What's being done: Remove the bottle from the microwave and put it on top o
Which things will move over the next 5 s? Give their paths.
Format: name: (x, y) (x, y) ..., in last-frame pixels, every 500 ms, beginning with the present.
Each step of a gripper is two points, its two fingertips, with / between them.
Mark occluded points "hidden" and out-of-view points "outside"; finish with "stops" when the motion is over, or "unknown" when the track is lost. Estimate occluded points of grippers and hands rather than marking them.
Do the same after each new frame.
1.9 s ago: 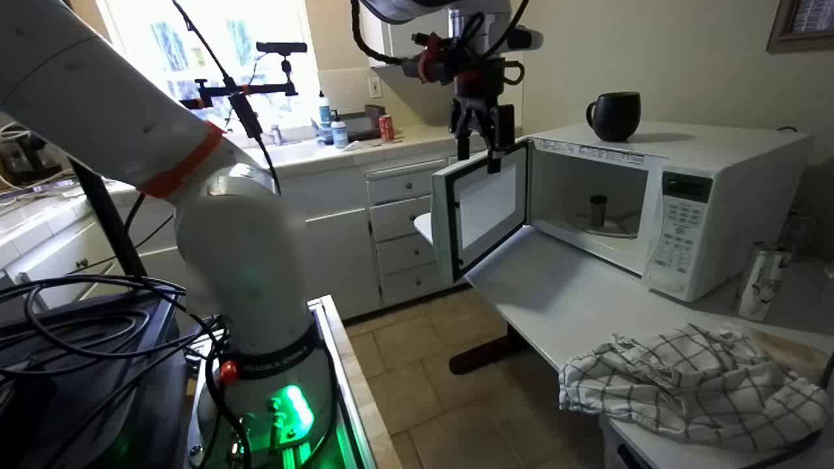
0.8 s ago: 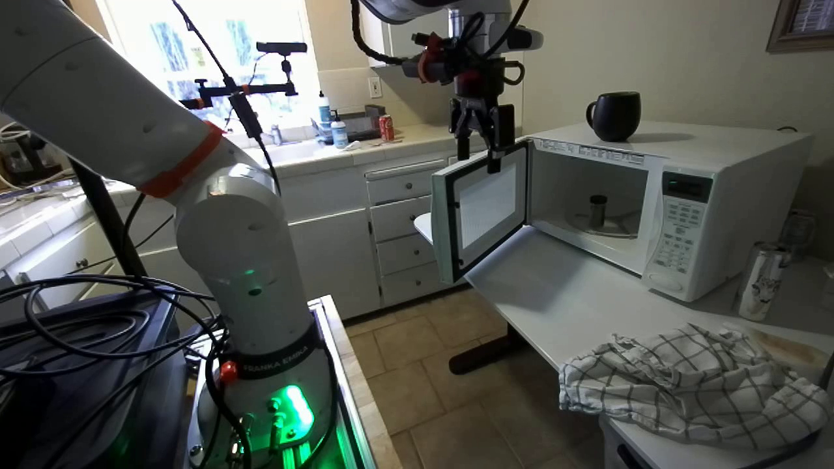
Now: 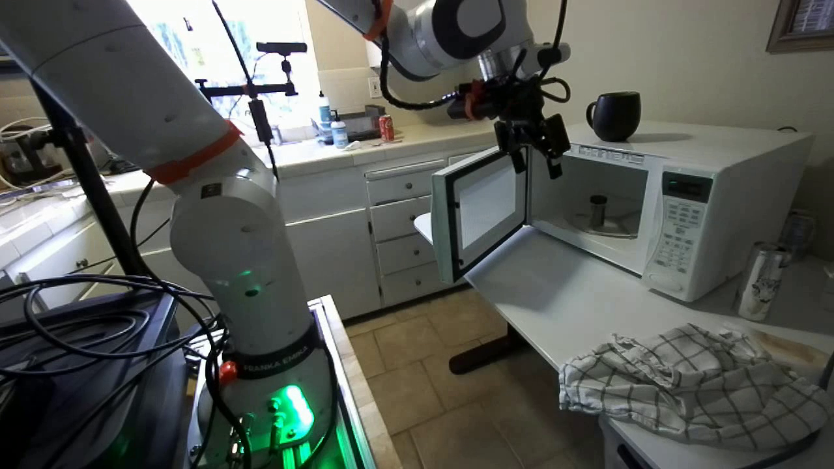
gripper: (557, 177)/(523, 173) (562, 185)/(529, 179) (585, 165)/(549, 162) (546, 183)/(515, 178) (562, 230)/(530, 218) (566, 226)/(530, 216) (604, 215)/(563, 205) (607, 209)/(566, 200) (616, 210)/(579, 198) stops

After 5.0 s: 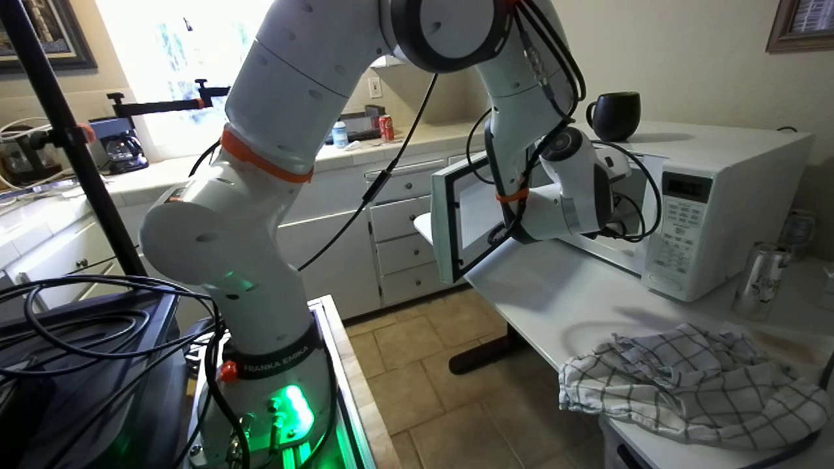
gripper: (610, 211)/(576, 199) (612, 210)/(577, 198) (611, 211)/(577, 201) (611, 209)/(577, 202) (613, 209)/(579, 204) (611, 209)/(580, 205) (602, 207)/(590, 206) (598, 210)/(598, 210) (608, 214)/(590, 212) stops

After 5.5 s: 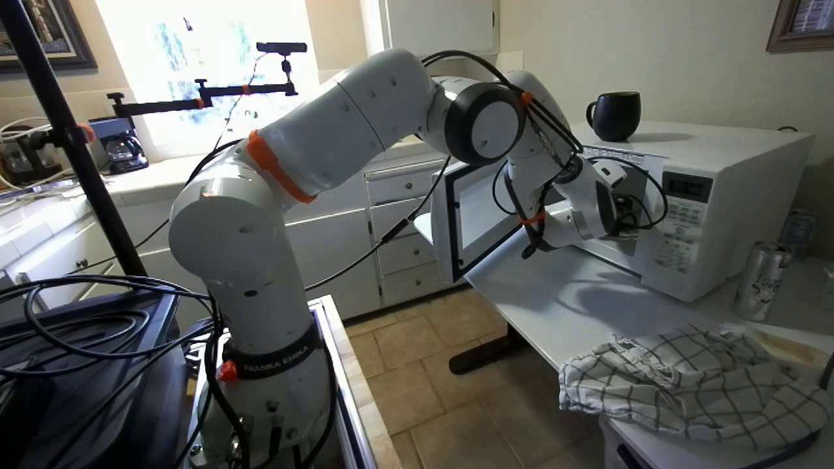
small spice bottle with black cap: hidden hidden hidden hidden hidden hidden (582, 224) (591, 213) (613, 177) (658, 96) (678, 96)
gripper: (619, 210)/(586, 210) (618, 207)/(589, 207) (611, 207)/(594, 208) (611, 207)/(594, 208) (608, 205)/(591, 204) (600, 206)/(582, 205) (598, 213)/(580, 212) (586, 214)/(567, 211) (626, 174)/(605, 172) (671, 84)/(645, 85) (699, 80)/(672, 78)

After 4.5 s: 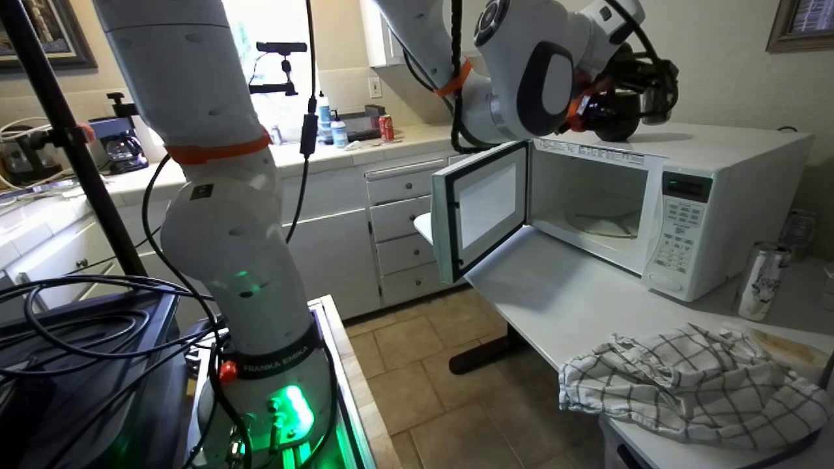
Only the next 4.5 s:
small spice bottle with black cap: (657, 96) (676, 96) (696, 95) (705, 102) (707, 100) (705, 105) (707, 117) (710, 123) (711, 127) (713, 131)
gripper: (669, 89)/(643, 90) (694, 79)/(666, 77) (716, 85)/(686, 82) (720, 103)/(691, 102) (729, 83)/(701, 84) (718, 100)/(692, 99) (722, 109)/(696, 107) (727, 122)/(701, 120) (739, 116)/(689, 114) (766, 50)/(709, 58)

